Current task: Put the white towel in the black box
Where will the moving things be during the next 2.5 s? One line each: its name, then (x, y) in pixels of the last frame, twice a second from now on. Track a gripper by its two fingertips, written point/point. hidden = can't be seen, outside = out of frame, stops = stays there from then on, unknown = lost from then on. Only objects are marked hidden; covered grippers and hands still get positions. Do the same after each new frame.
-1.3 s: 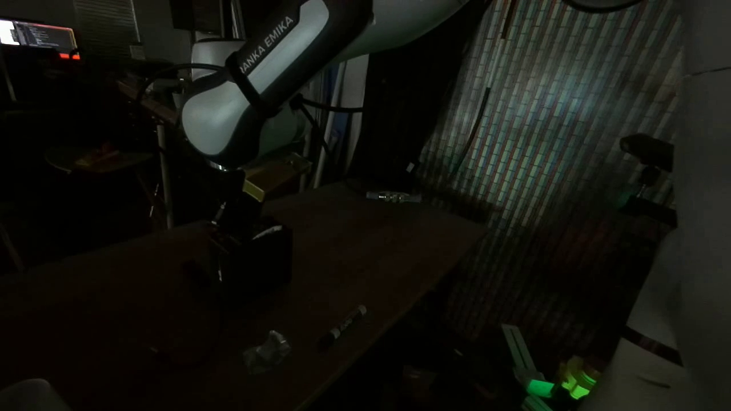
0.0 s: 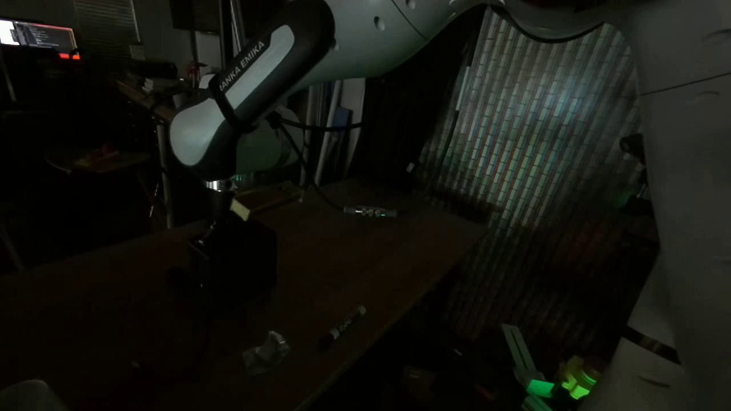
gripper: (231, 269)/(231, 270) (230, 272)/(229, 272) (237, 252)/(236, 252) (248, 206)/(248, 206) (265, 194)/(252, 195) unknown

